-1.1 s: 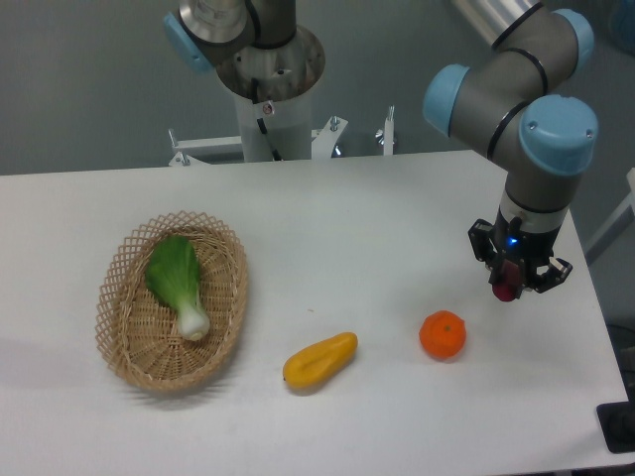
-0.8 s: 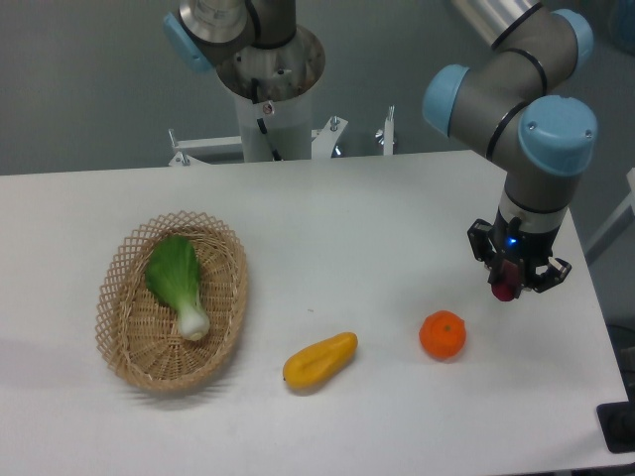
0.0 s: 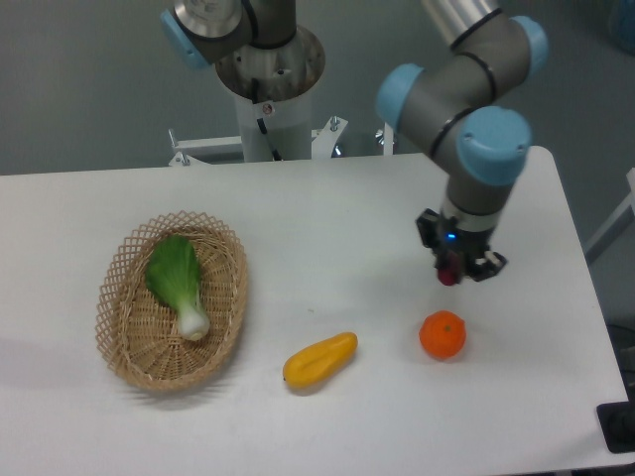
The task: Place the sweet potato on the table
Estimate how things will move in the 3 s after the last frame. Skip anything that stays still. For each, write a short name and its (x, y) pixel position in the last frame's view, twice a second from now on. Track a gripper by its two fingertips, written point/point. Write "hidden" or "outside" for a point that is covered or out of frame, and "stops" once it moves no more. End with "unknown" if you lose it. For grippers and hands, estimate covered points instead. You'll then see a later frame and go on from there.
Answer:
purple sweet potato: (450, 269) (385, 250) (341, 244) (325, 243) stops
gripper: (460, 275)/(447, 266) (391, 253)/(381, 244) (346, 247)/(338, 236) (329, 254)/(307, 220) (347, 266)/(319, 225) (420, 286)/(382, 247) (492, 286)/(445, 252)

